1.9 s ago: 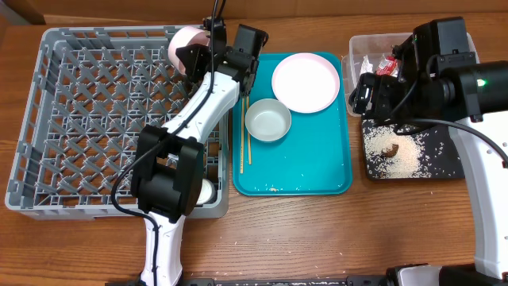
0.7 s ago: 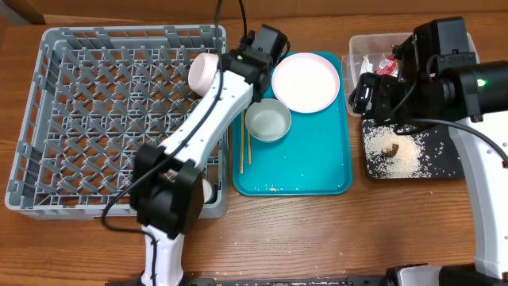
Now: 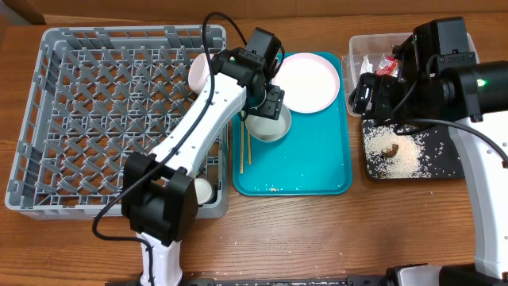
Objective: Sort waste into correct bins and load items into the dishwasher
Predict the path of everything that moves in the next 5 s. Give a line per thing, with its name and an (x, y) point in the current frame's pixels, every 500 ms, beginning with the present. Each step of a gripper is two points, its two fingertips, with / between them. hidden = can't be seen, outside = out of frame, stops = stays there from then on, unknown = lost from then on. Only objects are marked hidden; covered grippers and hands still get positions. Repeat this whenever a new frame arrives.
pale grey-green bowl: (268, 120) (268, 120) (269, 120) (269, 120) (262, 116) (229, 111) (164, 95) (172, 102) (174, 106) (174, 110) (184, 113)
robot's left gripper: (247, 105)/(273, 109) (244, 110)/(261, 110) (245, 115)/(257, 114) (247, 119)/(254, 119) (249, 121)/(249, 121) (194, 112)/(194, 112) (149, 97)/(149, 97) (160, 98)/(160, 98) (166, 100)/(166, 100) (162, 108)/(162, 108) (170, 109)/(171, 109)

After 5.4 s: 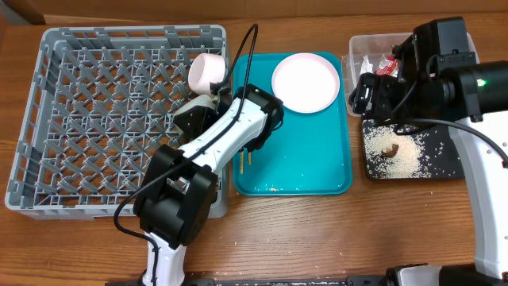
pale grey-green bowl: (194, 115) (202, 124) hidden (202, 124) stops
pink plate: (306, 83) (306, 83) (306, 83) (306, 83) (308, 86) (302, 90) (257, 71) (176, 29) (152, 30) (143, 41) (151, 55)
robot's left gripper: (174, 122)/(185, 126) (205, 124)/(228, 130) (253, 86)/(284, 88) (269, 92)/(291, 85) (278, 104)/(286, 101) (277, 101)/(277, 101) (237, 52)/(237, 52) (154, 20)/(154, 20) (119, 36)/(119, 36) (121, 42)/(121, 42) (133, 54)/(137, 54)

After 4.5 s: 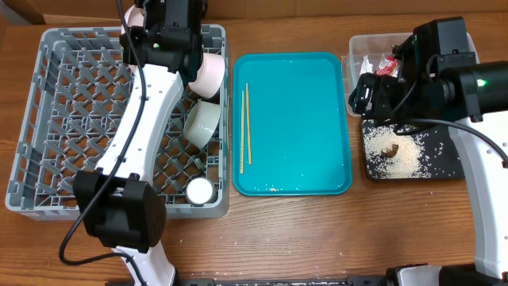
pink plate: (144, 43) (151, 56) (157, 66) stops
wooden chopstick: (248, 123) (248, 123) (248, 123) (248, 123) (248, 123) (248, 123) (248, 123) (249, 123) (252, 123) (254, 115) (221, 106)
robot's left gripper: (122, 43)/(122, 43) (133, 54)/(138, 55) (138, 61)/(156, 62) (165, 56)/(190, 57) (259, 116)/(278, 115) (258, 131)/(275, 128) (249, 123)/(266, 120) (243, 125)/(259, 124) (246, 127)/(261, 126) (252, 132)/(252, 132) (227, 100)/(227, 100)

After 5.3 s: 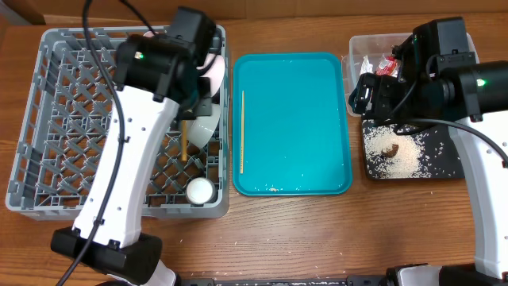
wooden chopstick: (183, 107) (172, 126) (176, 143) stops
wooden chopstick: (242, 132) (242, 132) (242, 132) (242, 132) (246, 132) (252, 131) (255, 115) (200, 121) (170, 136) (167, 152) (166, 156)
robot's left gripper: (183, 110)/(183, 110) (170, 127)/(170, 127) (163, 134)/(178, 134) (240, 116)/(260, 117) (243, 137)/(260, 137) (245, 139)/(257, 138) (254, 139)/(254, 139) (195, 130)/(195, 130) (168, 144)/(168, 144) (161, 145)/(176, 145) (151, 133)/(169, 131)

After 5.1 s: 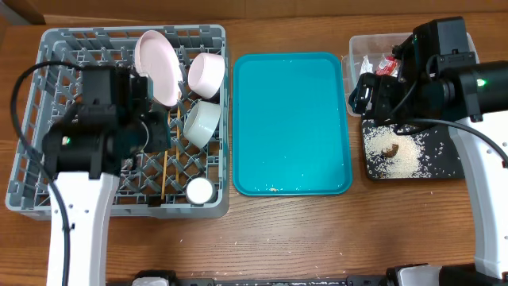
robot's left gripper: (145, 133)/(166, 130) (133, 139)/(178, 132) (133, 140)/(178, 132) (133, 139)/(178, 132) (133, 139)/(178, 132) (133, 139)/(178, 132) (133, 139)/(178, 132) (114, 107)/(166, 105) (145, 151)/(191, 160) (157, 163)/(200, 172) (158, 164)/(201, 173)
robot's right gripper: (351, 102)/(394, 112) (348, 103)/(391, 112) (374, 154)/(421, 157) (371, 152)/(414, 148) (367, 162)/(408, 159) stops

